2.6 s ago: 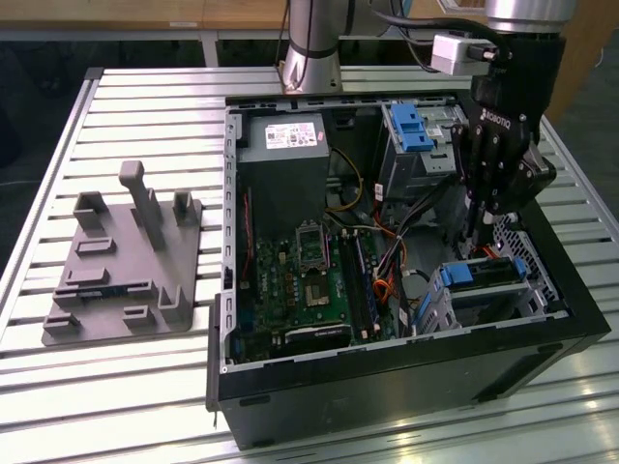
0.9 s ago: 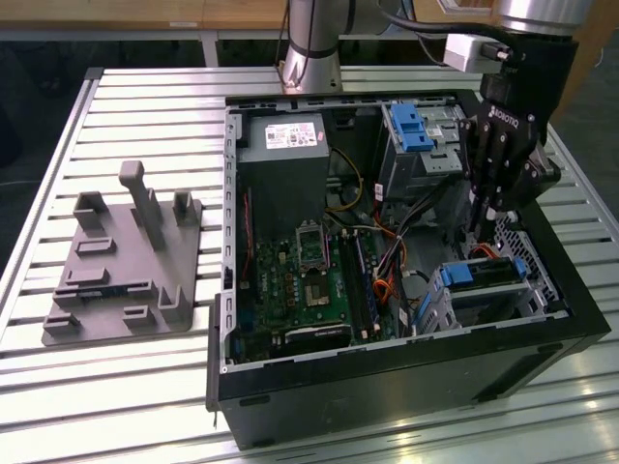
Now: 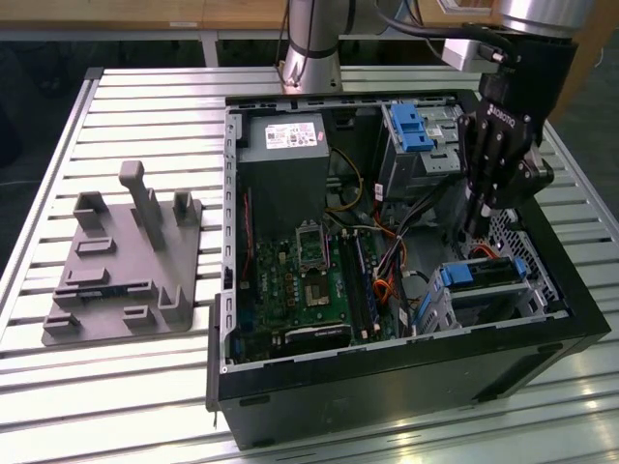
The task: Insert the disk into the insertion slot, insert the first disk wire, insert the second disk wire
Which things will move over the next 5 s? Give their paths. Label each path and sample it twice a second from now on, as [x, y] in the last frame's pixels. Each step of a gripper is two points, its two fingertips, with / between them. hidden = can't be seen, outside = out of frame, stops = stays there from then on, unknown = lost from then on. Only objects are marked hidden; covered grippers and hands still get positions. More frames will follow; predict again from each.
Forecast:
black SATA cable connector: [470, 236] [469, 233] [468, 231] [469, 230] [469, 230] [468, 232] [470, 234] [472, 237] [473, 241] [475, 246] [477, 250]

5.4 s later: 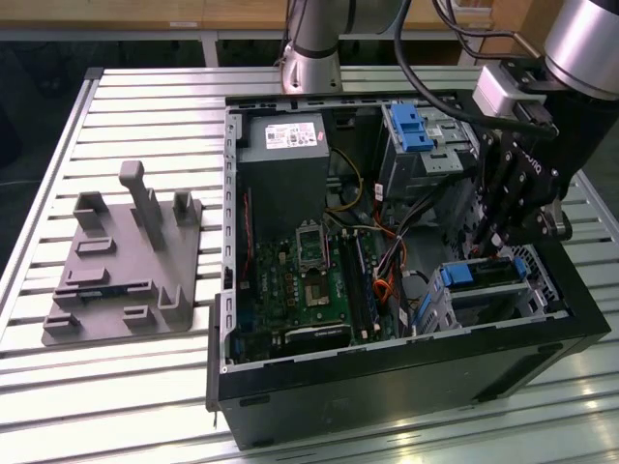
black SATA cable connector: [479, 253] [480, 255] [480, 256] [480, 258] [481, 259] [481, 261] [481, 262] stops

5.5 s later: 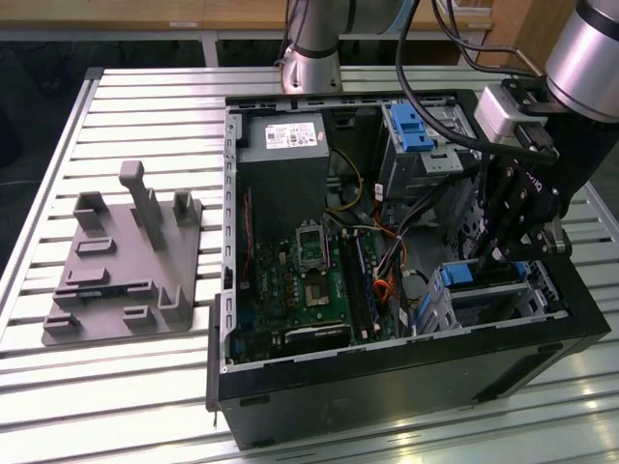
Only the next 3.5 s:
gripper: [493, 236]/[498, 242] [494, 238]/[498, 244] [492, 234]/[502, 246] [494, 218]/[512, 240] [503, 201]/[522, 223] [507, 194]/[526, 216] [511, 199]/[521, 211] [516, 204]/[517, 205]

